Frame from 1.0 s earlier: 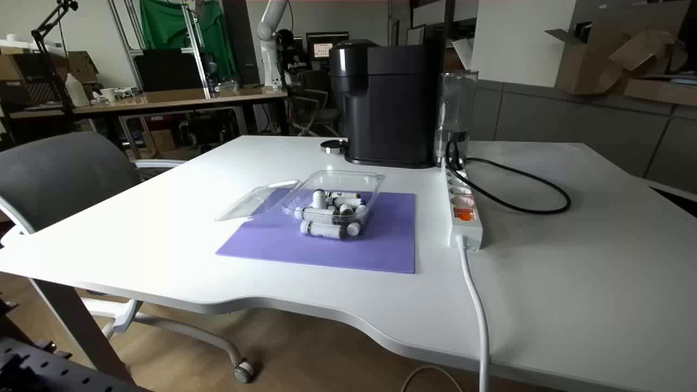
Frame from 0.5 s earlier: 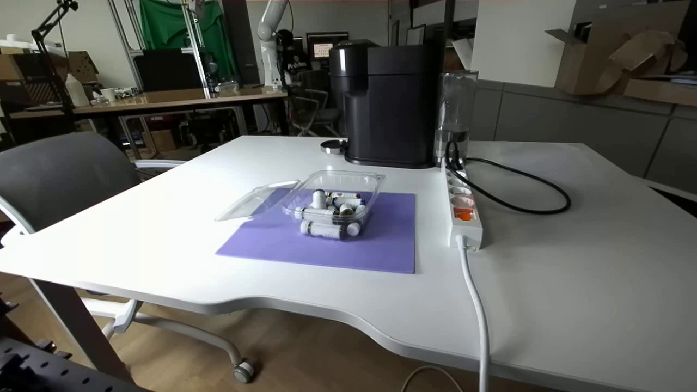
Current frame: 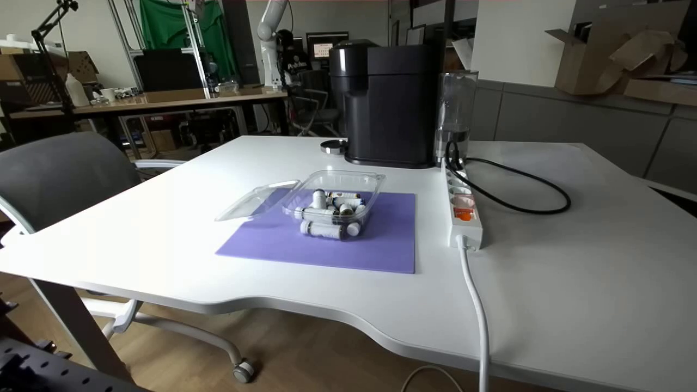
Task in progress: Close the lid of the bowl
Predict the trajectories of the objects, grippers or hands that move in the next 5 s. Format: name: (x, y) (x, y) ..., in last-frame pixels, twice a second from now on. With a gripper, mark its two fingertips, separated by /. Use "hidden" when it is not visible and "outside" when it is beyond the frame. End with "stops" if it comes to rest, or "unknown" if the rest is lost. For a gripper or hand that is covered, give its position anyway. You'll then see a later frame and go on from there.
gripper: outside outside (308, 79)/(238, 91) (307, 85)/(242, 103) (299, 90)/(252, 124) (269, 109)/(229, 144) (266, 128)/(225, 163) (255, 137)/(220, 173) (259, 169)/(226, 205) (264, 176)/(235, 212) (254, 177)/(235, 214)

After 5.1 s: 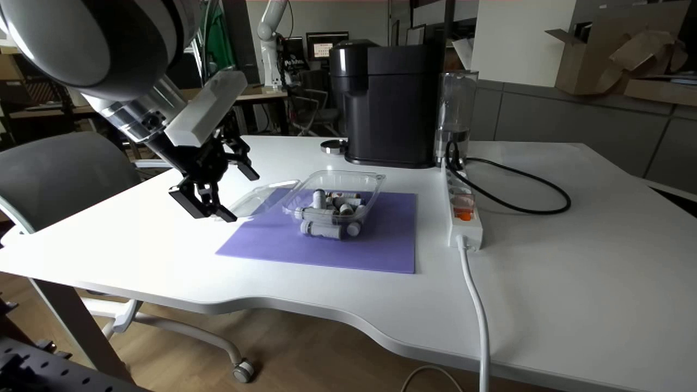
clear plastic hinged lid: (257, 200) (257, 200) (257, 200) (257, 199) (258, 194) (262, 185) (268, 176) (273, 166) (281, 150) (303, 159) (337, 187)
gripper: (253, 180)/(233, 218) (256, 200)/(239, 237) (254, 198)/(241, 235) (248, 186)/(238, 222) (254, 180)/(246, 218) (260, 165)/(253, 203) (262, 155)/(253, 193) (271, 142)/(263, 182) (273, 115)/(267, 158) (297, 100)/(290, 146) (333, 102)/(318, 152)

